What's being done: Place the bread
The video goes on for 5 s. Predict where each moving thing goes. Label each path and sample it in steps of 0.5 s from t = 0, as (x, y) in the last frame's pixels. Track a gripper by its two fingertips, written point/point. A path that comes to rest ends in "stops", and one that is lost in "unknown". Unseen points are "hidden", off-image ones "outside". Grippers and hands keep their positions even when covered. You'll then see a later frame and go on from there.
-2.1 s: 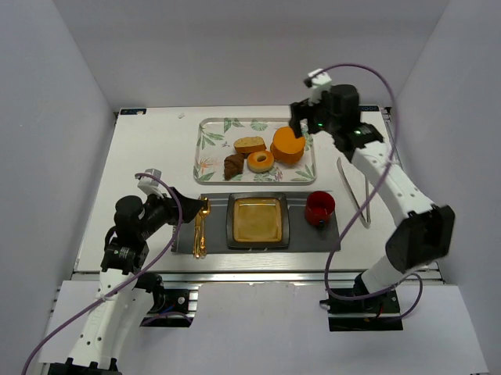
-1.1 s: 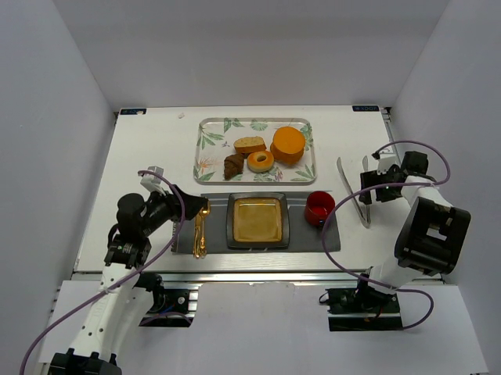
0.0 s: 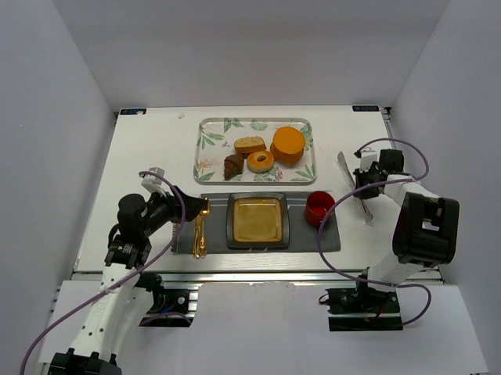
metal tongs: (355, 188) (330, 145) (309, 150) (309, 160) (308, 163) (308, 161) (308, 150) (305, 152) (296, 190) (290, 215) (288, 230)
round orange cake: (287, 145) (287, 145) (287, 145) (287, 145) (287, 145) (287, 144) (280, 138) (272, 142) (257, 185) (251, 209) (248, 223)
robot's right gripper: (357, 193)/(357, 193) (327, 154)/(332, 150) (306, 157)/(312, 150) (309, 167)/(314, 158) (312, 169)/(315, 163) (312, 165)/(314, 162) (312, 154)/(314, 151) (311, 159)/(314, 156) (308, 197)/(310, 194) (301, 222)/(302, 218) (301, 239)/(302, 227)

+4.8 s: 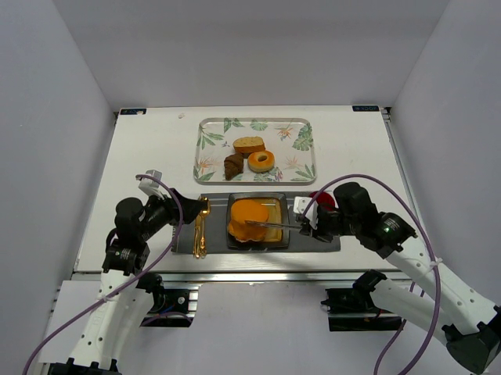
metal tongs: (287, 227) (289, 234) (286, 208) (290, 182) (294, 161) (295, 163) (306, 163) (295, 201) (292, 212) (297, 207) (310, 196)
golden bagel: (261, 161) (261, 161) (261, 161) (261, 161) (261, 161) (263, 161) (270, 160) (251, 204) (245, 218) stops
robot's right gripper: (300, 231)/(300, 226) (302, 242)/(303, 230) (295, 216)/(298, 207) (303, 158)/(310, 155) (295, 166)/(304, 162) (296, 169)/(300, 167) (310, 160)/(313, 159) (297, 203)/(299, 200) (298, 220)/(301, 213) (300, 218)/(303, 209) (315, 194)/(318, 190)

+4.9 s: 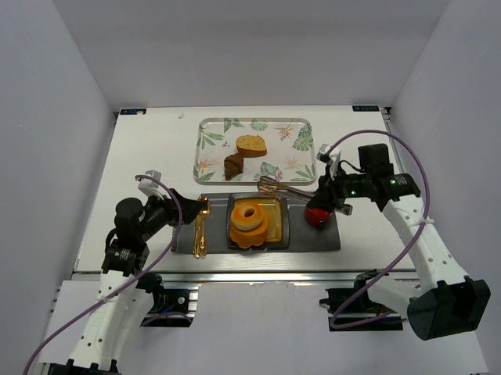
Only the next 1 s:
metal tongs: (303, 196) (341, 195) (371, 195)
robot's right gripper: (308, 203)/(311, 197) (367, 183)/(372, 183) (365, 206)/(381, 204)

